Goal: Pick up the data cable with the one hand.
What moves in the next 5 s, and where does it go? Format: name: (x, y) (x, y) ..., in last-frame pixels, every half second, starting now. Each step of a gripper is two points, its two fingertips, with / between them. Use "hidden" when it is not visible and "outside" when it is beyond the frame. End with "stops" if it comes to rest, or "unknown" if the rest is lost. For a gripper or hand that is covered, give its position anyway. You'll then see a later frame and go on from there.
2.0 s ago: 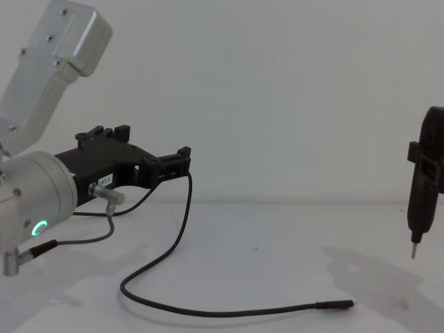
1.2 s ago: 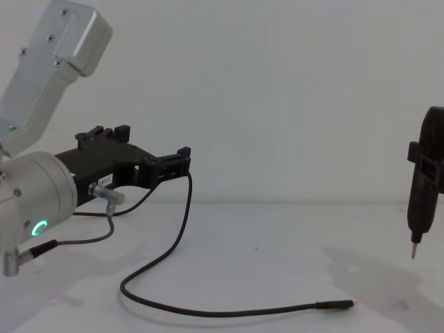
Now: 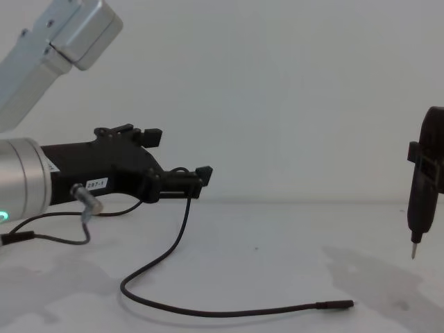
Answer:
black data cable: (173, 255) (173, 255) (173, 255) (173, 255) (173, 255) (173, 255) (173, 255) (173, 255) (169, 252) (164, 248) (164, 245)
left gripper: (159, 137)/(210, 174) (176, 163)/(212, 214) (188, 198)/(217, 252) (204, 226)/(234, 278) (221, 246)/(252, 298) (231, 260)/(264, 312) (239, 270)/(272, 321) (245, 279)/(272, 320) (252, 288)/(264, 309) (253, 292)/(258, 300) (255, 286)/(259, 294)

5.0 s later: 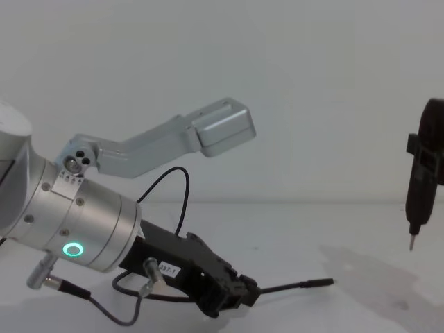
black data cable: (164, 245) (169, 224) (176, 198) (179, 178) (181, 170) stops
black voltage test pen: (425, 169) (419, 133) (411, 113) (416, 83) (429, 47) (426, 24) (423, 2) (404, 26) (396, 26) stops
left gripper: (255, 285)/(259, 293) (263, 239)/(266, 247) (273, 177)/(277, 186) (278, 140)/(283, 149) (280, 125)/(285, 135) (281, 121)/(285, 132) stops
right gripper: (411, 143)/(423, 157) (406, 106)/(418, 117) (399, 84)/(410, 93) (404, 53)/(415, 60) (418, 22)/(429, 28) outside outside outside outside outside outside

